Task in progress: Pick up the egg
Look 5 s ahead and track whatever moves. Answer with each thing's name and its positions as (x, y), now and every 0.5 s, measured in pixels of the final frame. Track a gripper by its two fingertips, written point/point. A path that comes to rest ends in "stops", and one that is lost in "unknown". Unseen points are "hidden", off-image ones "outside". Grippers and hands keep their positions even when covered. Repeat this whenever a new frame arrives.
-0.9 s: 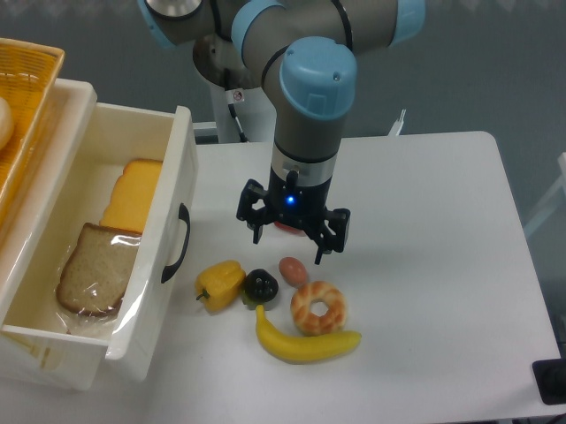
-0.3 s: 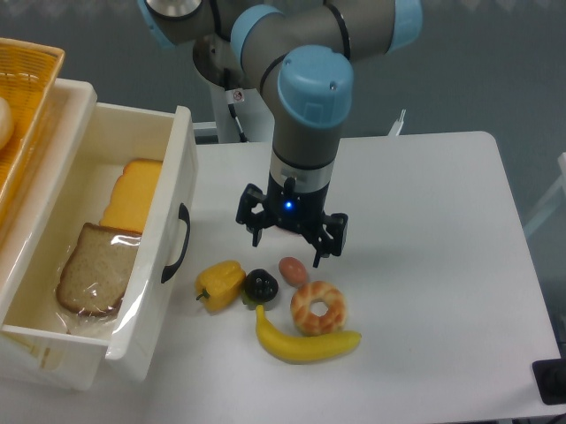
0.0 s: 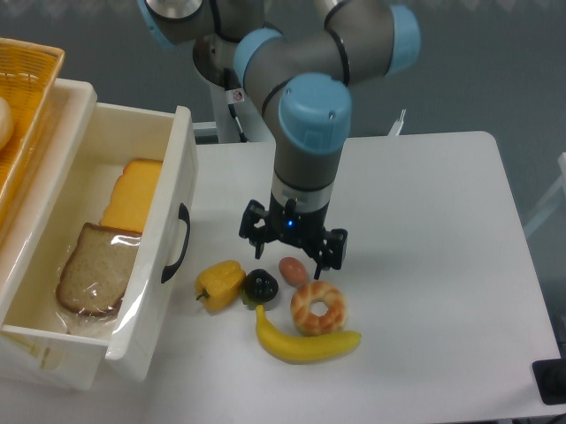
gripper: (315, 274)/(261, 255) (307, 291)/(257, 272) (309, 290)/(260, 271) (302, 279)/(261, 252) (305, 287)/(273, 251) (313, 283)/(299, 240) (309, 285)/(309, 239) (296, 302)/(302, 257) (294, 292)/(304, 249) (286, 286)/(297, 244) (286, 282)/(295, 246)

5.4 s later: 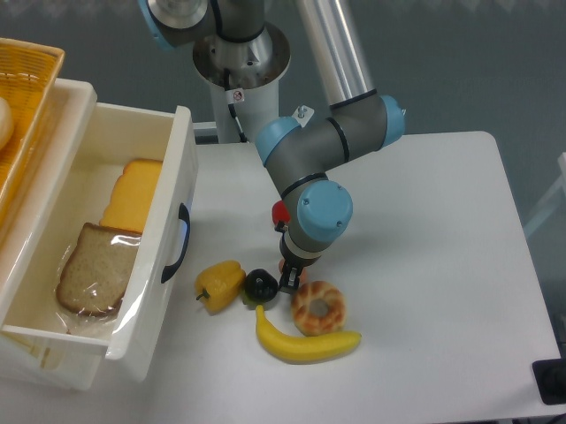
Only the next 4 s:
brown egg: (293, 270) (298, 268) (300, 268) (303, 272) (307, 277) (310, 279) (313, 280) stops
gripper: (286, 280)/(294, 246) (288, 275)/(292, 253) (289, 271)/(291, 257) (291, 271)/(292, 260) (294, 283)/(293, 272) (307, 285)/(302, 274) (320, 289)/(311, 279) stops

